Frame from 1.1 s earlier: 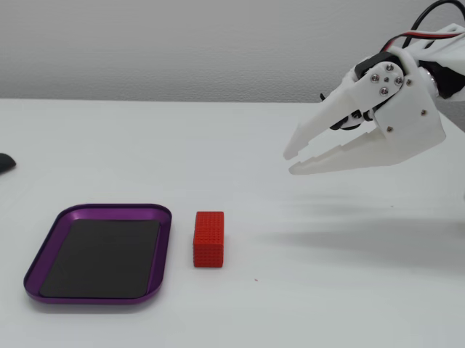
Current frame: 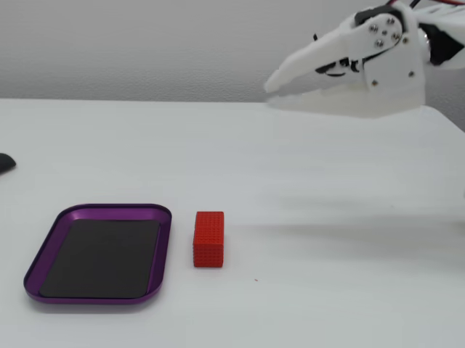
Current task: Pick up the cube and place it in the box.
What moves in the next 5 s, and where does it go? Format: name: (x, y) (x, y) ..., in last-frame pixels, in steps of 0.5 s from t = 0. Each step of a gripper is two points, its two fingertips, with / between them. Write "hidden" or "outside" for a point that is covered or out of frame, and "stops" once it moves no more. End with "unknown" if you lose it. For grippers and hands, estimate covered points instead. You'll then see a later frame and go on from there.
red block: (209, 239) (209, 239) (209, 239) (209, 239) (221, 238) (211, 214) (122, 142) (112, 221) (87, 236) stops
white robot gripper: (267, 90)/(267, 104) (206, 118)/(250, 148) (164, 209)/(232, 220) (173, 222)/(240, 234) (194, 228)/(247, 233) (188, 212)/(229, 214) (99, 133)/(141, 156) (93, 208)/(135, 224) (69, 162)/(117, 189) (78, 37)/(123, 71) (210, 20)/(241, 60)

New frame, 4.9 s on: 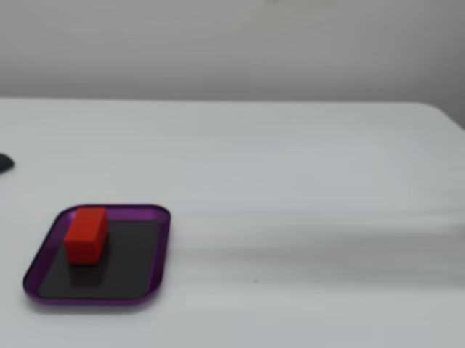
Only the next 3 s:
white robot gripper: (201, 0)/(234, 36) (245, 97)/(267, 150) (270, 135)/(277, 156) (275, 142)/(279, 157) stops

